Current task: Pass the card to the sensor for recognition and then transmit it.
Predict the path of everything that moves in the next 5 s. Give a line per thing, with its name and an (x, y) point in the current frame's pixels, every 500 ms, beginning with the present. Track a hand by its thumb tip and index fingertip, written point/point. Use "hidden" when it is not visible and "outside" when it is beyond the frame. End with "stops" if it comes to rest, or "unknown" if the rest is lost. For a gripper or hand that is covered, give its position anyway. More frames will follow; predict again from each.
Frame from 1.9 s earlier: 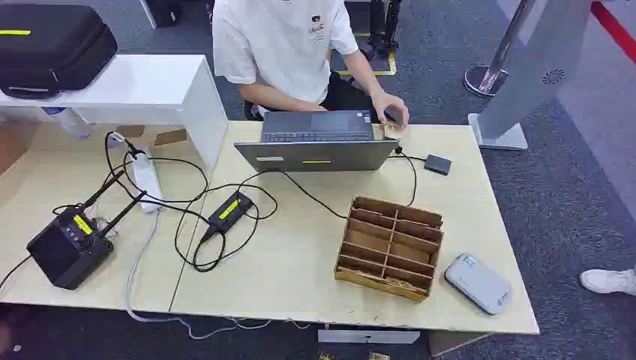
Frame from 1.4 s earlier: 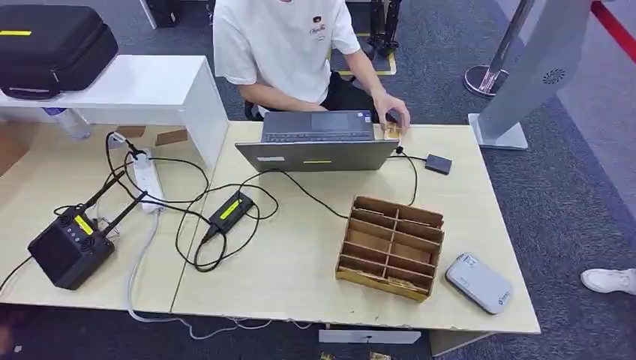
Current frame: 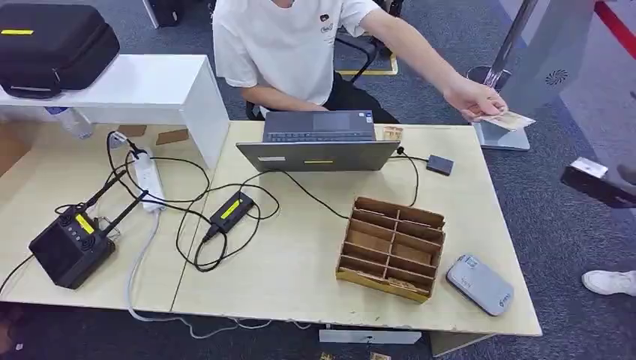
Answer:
tan printed card: (508, 120) (527, 133) (518, 129) (517, 124) (510, 143) (510, 188) (503, 223) (494, 238) (493, 250) (495, 261) (497, 273)
right robot hand: (619, 169)/(634, 95) (537, 147)/(552, 74) (520, 140)/(524, 93) (519, 129)/(520, 108) (513, 146)/(514, 133) (513, 191)/(517, 178) (506, 224)/(505, 213) (497, 239)/(497, 229) (495, 251)/(496, 240) (497, 263)/(497, 251) (497, 276)/(497, 265)
human hand on the right: (496, 112)/(505, 109) (516, 122)/(523, 117) (511, 121)/(518, 117) (496, 121)/(505, 117) (415, 104)/(422, 107) (382, 116)/(395, 120) (379, 120)/(394, 123) stops

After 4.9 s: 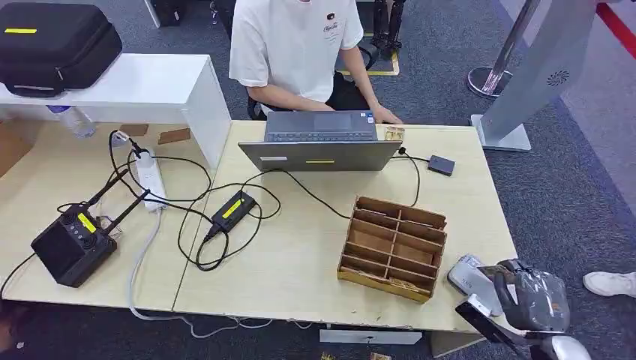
tan printed card: (497, 272) (498, 275) (503, 231) (508, 186) (477, 138) (446, 103) (412, 121) (394, 132) stops
right robot hand: (499, 275)/(499, 264) (492, 279)/(492, 269) (498, 234)/(497, 223) (505, 188)/(503, 178) (477, 144)/(474, 129) (454, 116)/(451, 88) (454, 148)/(454, 83) (457, 187)/(465, 126) (455, 239)/(472, 186) (445, 303)/(471, 257) (422, 347)/(457, 296)
human hand on the right: (379, 120)/(394, 123) (379, 120)/(394, 123) (398, 122)/(415, 124) (418, 123)/(437, 125) (429, 121)/(447, 114) (431, 117)/(448, 107) (402, 117)/(419, 118) (388, 130)/(402, 136) (385, 136)/(402, 140) stops

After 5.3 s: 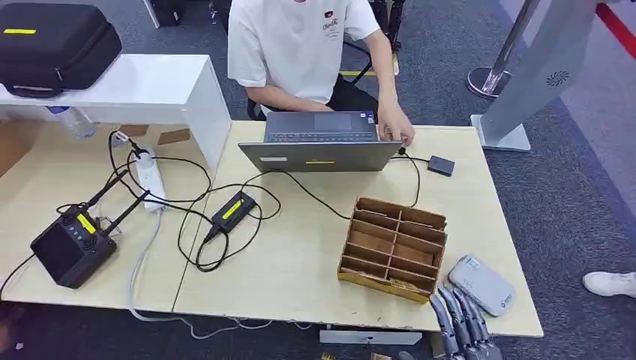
right robot hand: (402, 354)/(433, 297) (376, 358)/(391, 297) (365, 340)/(377, 283) (379, 318)/(392, 266) (385, 319)/(397, 266) (391, 319)/(403, 266) (400, 315)/(413, 261) (408, 307)/(420, 260) (419, 301)/(421, 284) (427, 301)/(429, 291) (434, 286)/(435, 276)
human hand on the right: (383, 136)/(399, 141) (383, 136)/(403, 140) (383, 137)/(404, 140) (382, 137)/(405, 140) (383, 137)/(405, 142) (386, 131)/(406, 137) (393, 110)/(406, 113) (381, 121)/(396, 123) (381, 121)/(396, 123) (381, 121)/(396, 123) (388, 110)/(404, 115)

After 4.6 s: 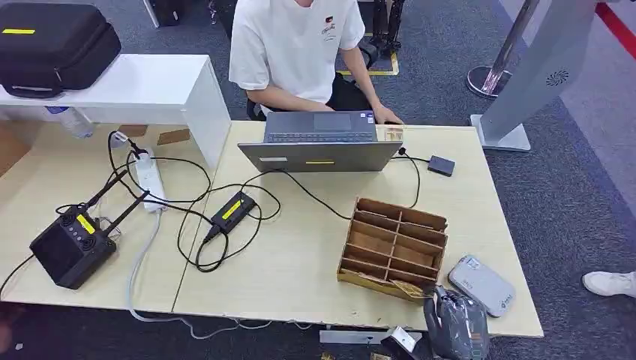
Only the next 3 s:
tan printed card: (410, 290) (417, 274) (423, 258) (429, 232) (434, 183) (435, 118) (434, 102)
right robot hand: (428, 301)/(430, 291) (436, 283)/(436, 272) (443, 264)/(443, 253) (450, 236)/(448, 225) (456, 187)/(453, 175) (460, 121)/(461, 102) (451, 120)/(456, 72)
human hand on the right: (381, 121)/(396, 123) (390, 107)/(406, 113) (400, 93)/(416, 103) (406, 105)/(428, 117) (409, 142)/(441, 152) (422, 124)/(442, 127) (425, 107)/(437, 108)

